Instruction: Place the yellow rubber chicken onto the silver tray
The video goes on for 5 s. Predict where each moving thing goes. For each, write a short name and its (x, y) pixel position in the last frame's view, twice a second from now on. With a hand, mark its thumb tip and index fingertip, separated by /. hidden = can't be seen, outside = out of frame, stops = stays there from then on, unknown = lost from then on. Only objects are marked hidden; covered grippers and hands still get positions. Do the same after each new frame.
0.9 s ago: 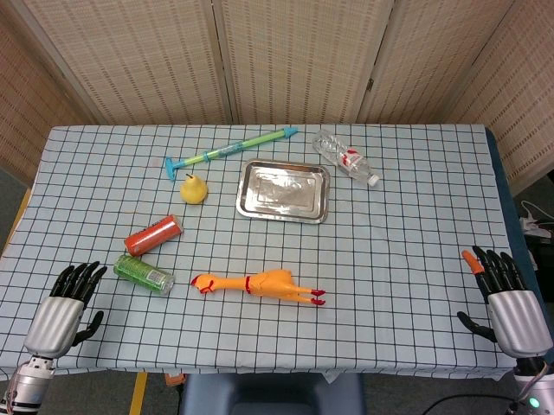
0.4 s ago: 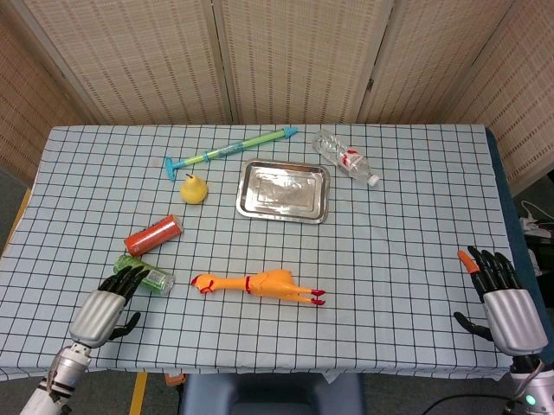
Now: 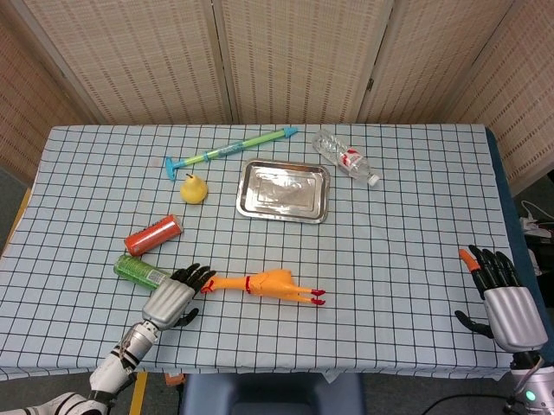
yellow rubber chicken: (262, 284) (262, 284) (269, 284) (278, 283) (282, 280) (286, 284) (284, 286) (281, 282) (284, 284) (287, 290) (284, 286)
left robot hand: (197, 310)/(215, 271) (217, 301)/(234, 269) (231, 292)/(242, 274) (238, 293)/(244, 279) (240, 293)/(246, 279) (243, 297)/(251, 283) (241, 294)/(247, 281) (237, 291)/(241, 278) (240, 294)/(245, 280) (244, 296)/(248, 282) (239, 290)/(244, 276)
right robot hand: (456, 311)/(460, 250) (458, 311)/(463, 248) (459, 310)/(464, 248) (421, 315)/(415, 252) (361, 312)/(342, 250) (310, 304)/(289, 246) (301, 301)/(287, 262) (301, 307)/(283, 256) (303, 312)/(281, 247) (297, 305)/(283, 273) (295, 300)/(283, 271)

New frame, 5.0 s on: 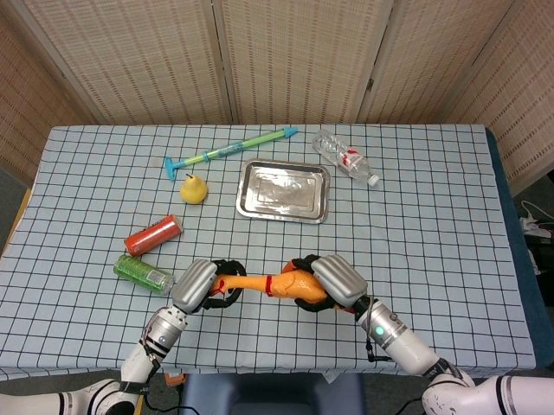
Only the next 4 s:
yellow rubber chicken: (284, 286) (267, 252) (261, 230) (262, 200) (272, 190) (283, 197) (280, 204) (277, 203) (276, 202)
silver tray: (283, 191) (283, 191) (283, 191) (283, 191) (285, 192) (294, 195) stops
left robot hand: (239, 290)/(244, 276) (216, 272)/(219, 257) (213, 248)/(217, 233) (217, 220)/(220, 204) (230, 209)/(231, 188) (243, 213)/(242, 173) (251, 217)/(253, 177) (262, 223)/(268, 181) (178, 256)/(182, 209)
right robot hand: (295, 300)/(283, 271) (311, 312)/(289, 246) (380, 302)/(371, 238) (418, 300)/(415, 238) (416, 298)/(416, 235) (419, 300)/(420, 236) (421, 300)/(423, 236) (420, 303)/(423, 239) (427, 312)/(432, 248)

